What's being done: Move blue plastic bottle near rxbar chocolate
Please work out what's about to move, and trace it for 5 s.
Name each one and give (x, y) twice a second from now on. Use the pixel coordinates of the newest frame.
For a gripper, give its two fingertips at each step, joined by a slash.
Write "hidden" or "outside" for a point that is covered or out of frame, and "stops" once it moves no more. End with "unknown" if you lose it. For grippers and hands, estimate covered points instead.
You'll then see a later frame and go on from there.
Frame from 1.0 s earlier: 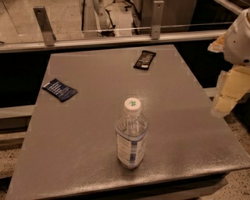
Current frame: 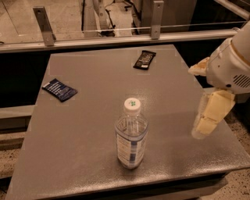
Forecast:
clear plastic bottle with blue label: (132, 135) (132, 135) (132, 135) (132, 135) (132, 135) (134, 130) (142, 115) (150, 101) (152, 96) (158, 82) (173, 57)
robot gripper: (196, 135)/(190, 71) (187, 144)/(179, 80) (175, 153)/(169, 89) (162, 161)/(156, 97) (139, 167)/(137, 104) (124, 164)/(125, 107) (131, 145)/(133, 101) (138, 125)/(140, 94) (139, 118)/(143, 93) (144, 103)/(149, 79) (159, 75)/(164, 54)

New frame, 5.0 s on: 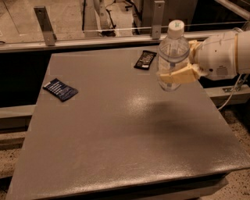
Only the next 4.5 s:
clear plastic bottle with blue label: (173, 57) (182, 38) (182, 32) (178, 33) (177, 37) (175, 41) (173, 42) (172, 42) stops
robot gripper: (159, 75)/(164, 54) (168, 52)/(173, 36) (169, 43)/(174, 30) (166, 42)/(170, 32) (165, 44)/(169, 35) (163, 46)/(167, 38) (161, 49)/(166, 40) (160, 52)/(165, 38) (160, 59)/(165, 34) (179, 63)/(201, 35)

